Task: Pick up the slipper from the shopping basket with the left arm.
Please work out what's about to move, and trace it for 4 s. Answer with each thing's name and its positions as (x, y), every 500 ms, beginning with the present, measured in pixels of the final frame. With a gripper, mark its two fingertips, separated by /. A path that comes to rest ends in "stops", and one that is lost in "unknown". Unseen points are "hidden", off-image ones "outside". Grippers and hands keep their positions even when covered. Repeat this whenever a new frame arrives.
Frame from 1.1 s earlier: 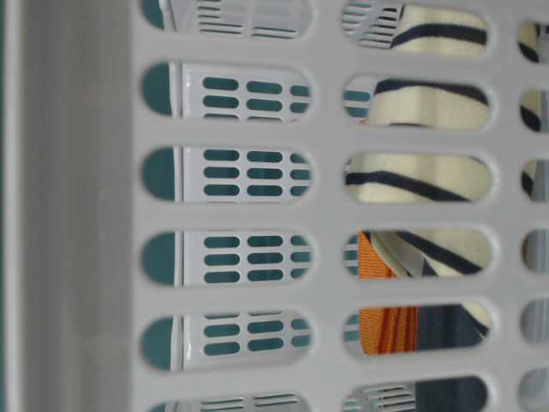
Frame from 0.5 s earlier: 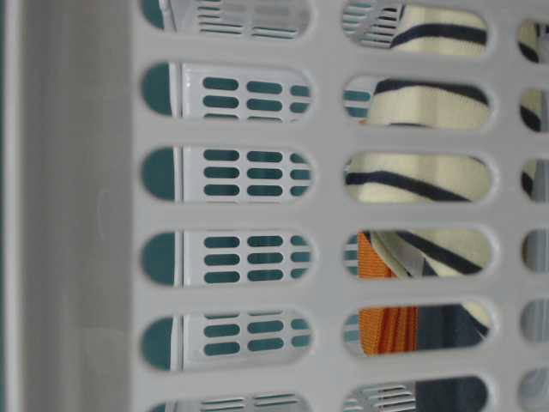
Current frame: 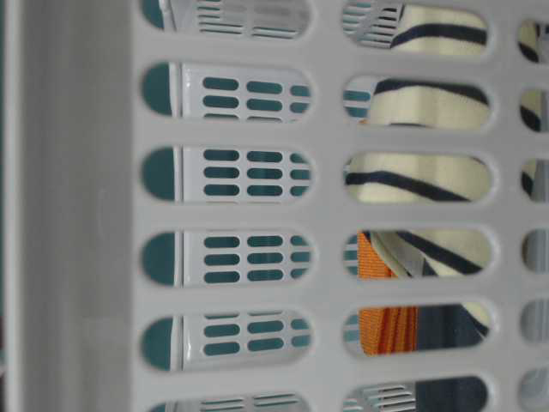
cream and navy striped slipper: (448, 210) (448, 210) (448, 210) (461, 210) (391, 213) (171, 231) (89, 232) (90, 233) (94, 233)
black robot gripper: (39, 185)/(39, 206) (196, 175)/(201, 194) (367, 163)/(365, 179) (448, 165)/(449, 186) (352, 161)/(347, 175) (147, 159)/(141, 170) (63, 155)/(59, 166) (63, 157)/(59, 168) (68, 158)/(64, 169)

